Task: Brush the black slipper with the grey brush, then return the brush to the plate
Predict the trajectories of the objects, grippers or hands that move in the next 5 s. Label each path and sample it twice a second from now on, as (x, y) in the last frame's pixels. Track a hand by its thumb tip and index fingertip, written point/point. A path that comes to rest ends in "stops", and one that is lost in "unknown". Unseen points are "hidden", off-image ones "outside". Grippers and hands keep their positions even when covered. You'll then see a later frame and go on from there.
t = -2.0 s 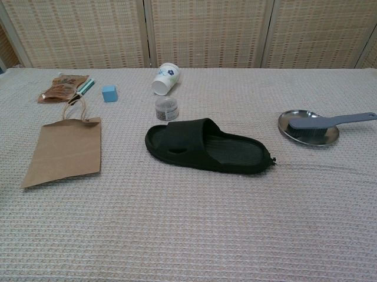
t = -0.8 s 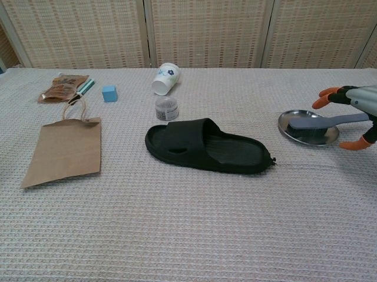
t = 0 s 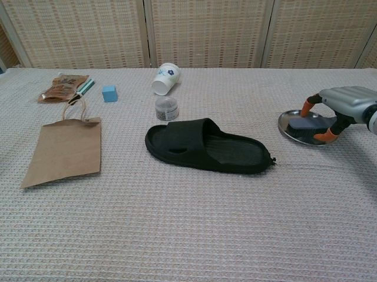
grey brush: (325, 124) (328, 126) (328, 127) (329, 118) (331, 108) (324, 105) (308, 111) (288, 120) (263, 127) (253, 130) (257, 130)
left robot hand: outside outside outside outside (42, 154)/(72, 117) (126, 159)/(161, 125) (158, 166)/(192, 136) (161, 164)/(193, 135) (165, 164)/(198, 134) stops
right robot hand: (315, 136)/(302, 116) (315, 137)/(309, 122) (314, 136)/(309, 120) (314, 127)/(310, 111) (318, 118)/(312, 102) (312, 115)/(306, 99) (299, 122)/(290, 105) (279, 131)/(269, 115) (254, 139)/(244, 123) (244, 142)/(233, 125) (249, 142)/(238, 126)

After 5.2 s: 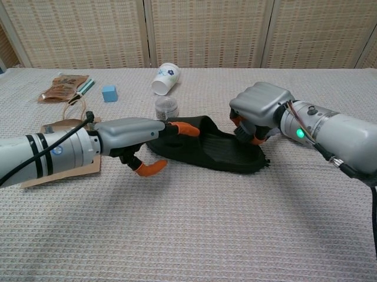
grey brush: (259, 130) (261, 129) (254, 128) (254, 132) (255, 136) (264, 124) (286, 100) (320, 73) (332, 95) (332, 118) (331, 120)
black slipper: (203, 145) (203, 145) (203, 145) (205, 145) (202, 145) (197, 144) (192, 144) stops
left robot hand: (166, 162)/(199, 133) (166, 161)/(199, 132) (168, 159)/(201, 131) (169, 158)/(202, 130) (170, 158)/(203, 130) (169, 157)/(202, 128) (166, 154)/(200, 124) (168, 154)/(203, 123) (161, 161)/(197, 130) (153, 167)/(190, 136) (151, 167)/(187, 136)
right robot hand: (252, 142)/(240, 126) (255, 140)/(243, 125) (247, 140)/(236, 125) (250, 142)/(238, 128) (252, 146)/(239, 133) (257, 132)/(249, 122) (273, 106)/(274, 101) (306, 82)/(306, 77) (321, 103)/(319, 98) (322, 125)/(319, 120) (317, 128)/(304, 113)

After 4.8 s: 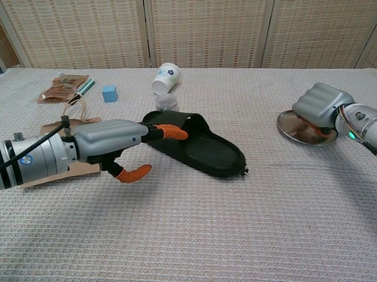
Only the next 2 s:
grey brush: (327, 122) (336, 116) (336, 119) (328, 124) (328, 124)
left robot hand: (151, 167)/(187, 136) (151, 167)/(188, 136) (148, 166)/(185, 135) (106, 157)/(142, 122) (49, 147)/(84, 109)
right robot hand: (315, 130)/(312, 126) (320, 125)/(293, 92) (315, 126)/(283, 86) (333, 126)/(298, 73) (376, 124)/(342, 54)

